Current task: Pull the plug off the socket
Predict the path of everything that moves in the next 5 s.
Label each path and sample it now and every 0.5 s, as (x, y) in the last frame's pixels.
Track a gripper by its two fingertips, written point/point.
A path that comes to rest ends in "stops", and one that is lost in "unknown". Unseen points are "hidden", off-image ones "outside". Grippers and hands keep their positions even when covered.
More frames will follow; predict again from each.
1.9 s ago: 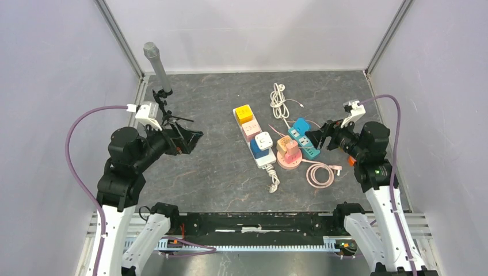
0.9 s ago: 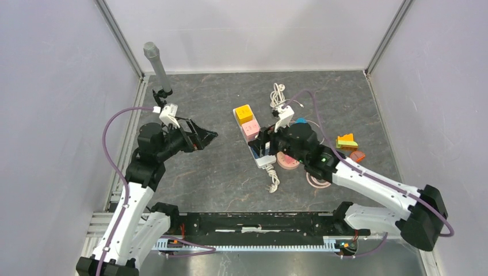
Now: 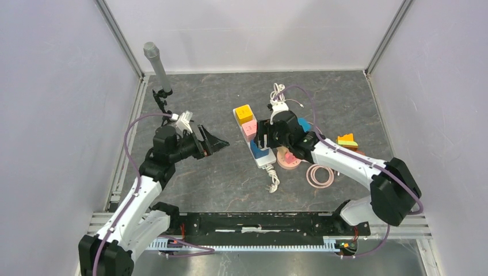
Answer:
white cube plug: (264, 140) (259, 143) (256, 143) (255, 143) (254, 142) (253, 139) (251, 135) (254, 131) (237, 158) (208, 192) (211, 196)
robot's left gripper: (217, 147)/(228, 143) (227, 154)/(237, 149) (238, 155)/(246, 151) (243, 154)/(249, 151) (245, 152)/(248, 151) (245, 152)/(248, 151) (246, 152)/(248, 150) (239, 152)/(247, 149) (197, 145)/(215, 137) (171, 154)/(191, 145) (171, 158)/(191, 149)
robot's right gripper: (255, 140)/(271, 137) (255, 142)/(266, 140) (257, 138)/(259, 138) (253, 141)/(258, 140) (251, 141)/(257, 140) (253, 142)/(255, 141) (253, 139)/(255, 139) (254, 126)/(255, 126) (241, 152)/(242, 152) (206, 191)/(208, 190) (208, 197)/(211, 194)

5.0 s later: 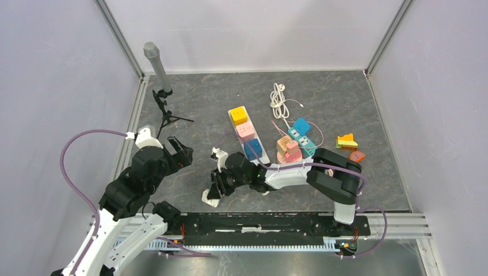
robot's left gripper: (171, 158)/(191, 149) (175, 157)/(195, 148) (187, 149)/(207, 142) (197, 147)/(216, 141) (207, 150)/(225, 145) (225, 148)/(240, 141) (235, 140)/(246, 134) (234, 140)/(243, 134) (236, 139)/(243, 134) stops
robot's right gripper: (208, 197)/(212, 194) (212, 189)/(223, 181) (234, 145)/(253, 135) (245, 157)/(264, 148) (246, 152)/(259, 146) stops

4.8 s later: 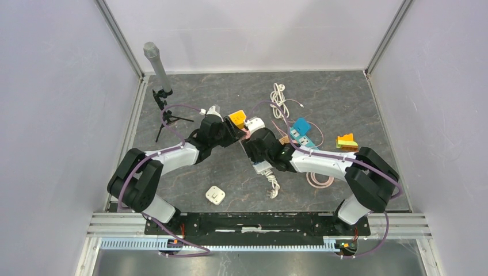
dark blue cube plug: (255, 153) (255, 150) (253, 147) (248, 144) (227, 160) (192, 173) (191, 179) (195, 179) stops
robot's left gripper: (238, 138)/(244, 134) (238, 137)/(245, 134) (238, 138)/(245, 134) (216, 136)/(233, 129) (173, 138)/(194, 128) (159, 139)/(180, 129) (162, 139)/(183, 130) (165, 140)/(187, 131) (166, 140)/(187, 131) (167, 140)/(188, 131) (163, 140)/(184, 131)
robot's right gripper: (249, 154)/(261, 147) (249, 151)/(261, 145) (248, 145)/(261, 139) (246, 142)/(258, 135) (222, 160)/(232, 153) (187, 174)/(195, 167) (185, 182)/(194, 175) (186, 180)/(200, 172) (186, 177)/(201, 167) (186, 177)/(200, 167) (208, 143)/(226, 133)

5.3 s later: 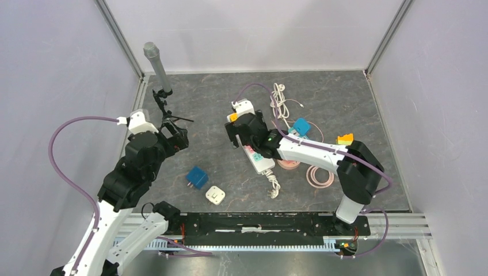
yellow cube plug: (239, 120) (239, 120) (242, 125) (245, 129) stops
white power strip: (251, 142) (251, 142) (255, 147) (259, 151) stops
robot's left gripper: (164, 139)/(185, 129) (170, 139)/(191, 130) (182, 140)/(202, 132) (214, 139)/(230, 132) (230, 140)/(243, 134) (236, 139)/(246, 134) (239, 138)/(246, 134) (240, 138)/(246, 135) (240, 137)/(246, 134) (239, 138)/(246, 134) (207, 125)/(224, 117)
robot's right gripper: (234, 136)/(254, 128) (242, 142)/(259, 133) (245, 139)/(256, 132) (250, 150)/(265, 141) (250, 151)/(264, 142) (248, 153)/(262, 143) (250, 151)/(261, 144) (249, 152)/(260, 144) (241, 144)/(252, 136) (248, 142)/(260, 135) (250, 142)/(262, 135)

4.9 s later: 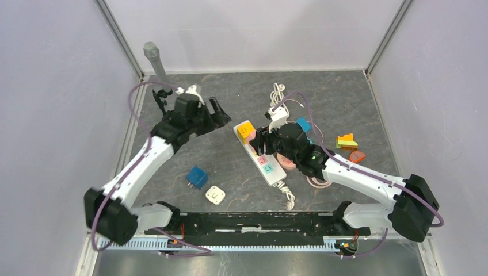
pink cube plug: (255, 140) (227, 144) (188, 151) (183, 159) (183, 163) (184, 166) stops
robot's left gripper: (212, 126)/(229, 119) (165, 126)/(185, 116) (158, 129)/(178, 119) (159, 129)/(179, 119) (161, 129)/(181, 120) (162, 129)/(181, 120) (164, 129)/(183, 119) (178, 140)/(197, 132) (198, 145)/(216, 140) (214, 154)/(228, 148) (232, 158)/(242, 153)
robot's right gripper: (251, 141)/(264, 135) (223, 146)/(234, 139) (186, 152)/(195, 145) (180, 161)/(188, 154) (174, 159)/(186, 150) (177, 157)/(190, 148) (199, 127)/(216, 117) (234, 133)/(253, 125) (240, 135)/(253, 129) stops

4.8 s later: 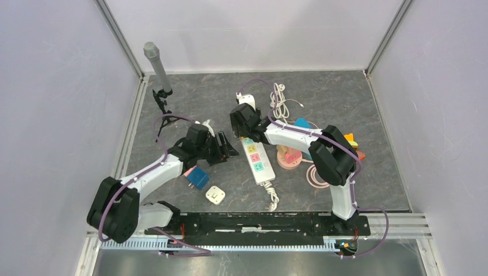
yellow cube plug: (246, 130) hidden hidden hidden hidden hidden hidden hidden hidden (247, 115) (222, 133)
robot's left gripper: (227, 159)/(238, 154) (242, 161)/(250, 157) (249, 159)/(253, 157) (251, 160)/(254, 158) (253, 160)/(256, 158) (255, 160)/(257, 158) (255, 160)/(257, 159) (256, 161)/(257, 159) (252, 160)/(256, 158) (227, 149)/(237, 142) (185, 141)/(201, 130)
robot's right gripper: (238, 130)/(254, 127) (240, 133)/(253, 129) (242, 133)/(255, 130) (243, 133)/(255, 130) (245, 133)/(258, 129) (246, 134)/(259, 129) (247, 134)/(260, 129) (250, 129)/(263, 124) (249, 124)/(262, 119) (246, 121)/(259, 116) (215, 141)/(226, 136)

